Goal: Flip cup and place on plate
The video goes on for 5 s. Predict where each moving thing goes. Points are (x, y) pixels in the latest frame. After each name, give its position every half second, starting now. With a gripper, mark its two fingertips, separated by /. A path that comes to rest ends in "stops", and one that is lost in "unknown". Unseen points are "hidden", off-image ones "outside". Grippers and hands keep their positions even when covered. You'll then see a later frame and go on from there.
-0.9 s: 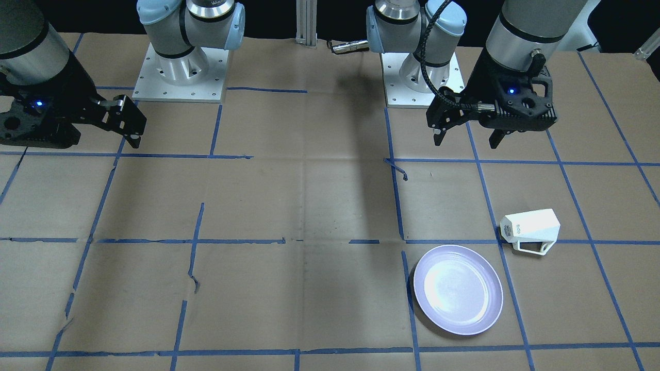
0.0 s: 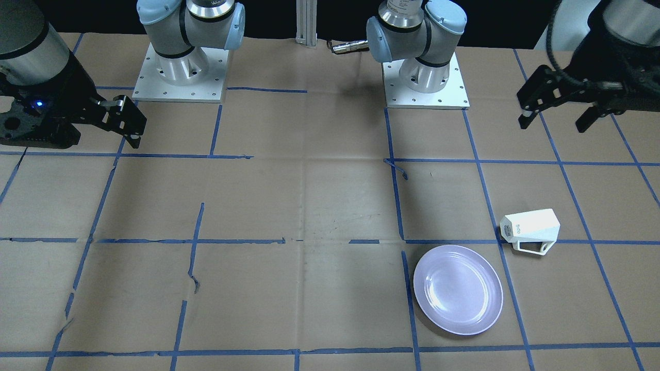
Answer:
white faceted cup with handle: (530, 229) (530, 229) (530, 229) (530, 229) (530, 229) (529, 230) (524, 239) (518, 248) (491, 266) (465, 284) (464, 283)
robot's left gripper: (585, 129)/(533, 125) (635, 151)/(596, 136) (615, 193)/(593, 178) (582, 224)/(572, 207) (547, 228)/(542, 211) (537, 222)/(536, 215) (543, 217)/(543, 216) (511, 233)/(509, 233) (465, 260)/(463, 259) (444, 266)/(442, 265) (449, 268)/(448, 267)

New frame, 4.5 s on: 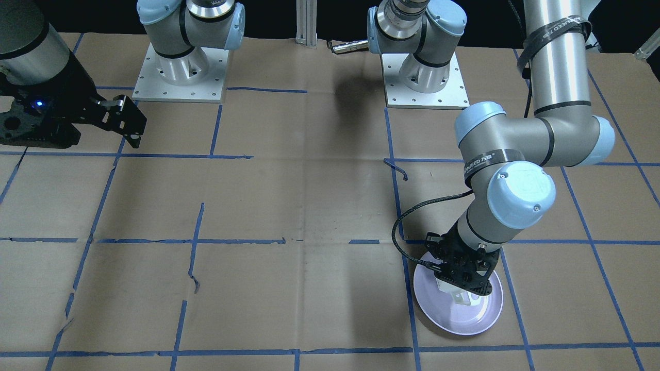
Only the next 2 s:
robot's left gripper: (444, 266)/(442, 265) (449, 268)/(447, 267) (462, 270)/(438, 262) (472, 238)/(425, 234) (468, 163)/(416, 162)

